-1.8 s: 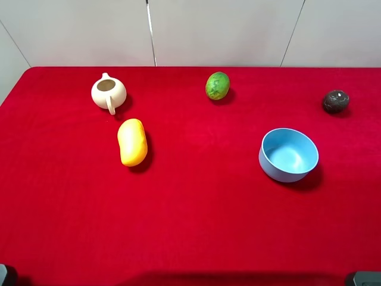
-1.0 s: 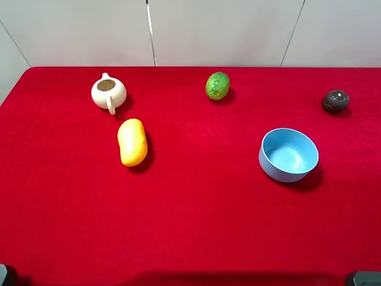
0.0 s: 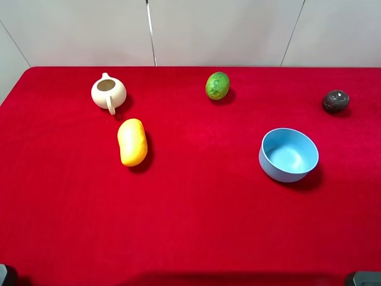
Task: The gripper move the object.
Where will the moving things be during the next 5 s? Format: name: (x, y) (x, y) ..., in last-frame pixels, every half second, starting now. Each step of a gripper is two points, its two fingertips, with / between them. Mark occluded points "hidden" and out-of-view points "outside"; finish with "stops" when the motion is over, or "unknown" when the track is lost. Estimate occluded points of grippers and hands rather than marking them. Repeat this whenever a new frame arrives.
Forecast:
dark round mangosteen: (336, 101) (336, 101) (336, 101) (336, 101) (336, 101) (336, 101) (336, 101) (337, 100) (344, 93) (354, 76) (348, 61)
black robot gripper: outside (355, 85)/(380, 89) (331, 69)/(380, 71) (322, 77)/(368, 80) (318, 89)/(361, 93) (315, 99)/(355, 105) (315, 106)/(351, 111) (321, 105)/(347, 110) (327, 98)/(354, 103) (335, 81)/(364, 87) (328, 67)/(359, 73)

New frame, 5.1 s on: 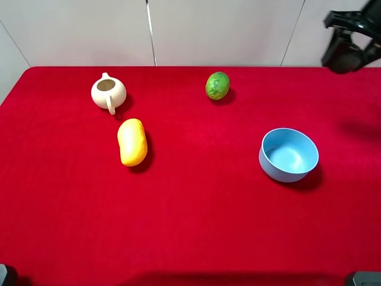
dark round mangosteen: (344, 59) (282, 66) (238, 80) (200, 96) (171, 109) (169, 122) (172, 134) (175, 138) stops
black robot gripper: (323, 65)/(354, 71) (265, 75)/(293, 73) (223, 91)/(249, 85) (185, 108)/(210, 99) (157, 123)/(181, 111) (156, 135)/(179, 122) (161, 147)/(182, 132) (165, 150)/(184, 135) (163, 157)/(194, 132) (163, 143)/(196, 120) (168, 133)/(206, 108)

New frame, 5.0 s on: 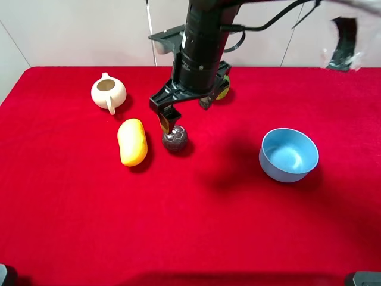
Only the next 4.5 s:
black robot gripper: (168, 133)/(205, 108) (175, 125)/(214, 97) (185, 118)/(226, 86) (227, 139)/(265, 93) (291, 152)/(328, 97) outside outside outside outside outside

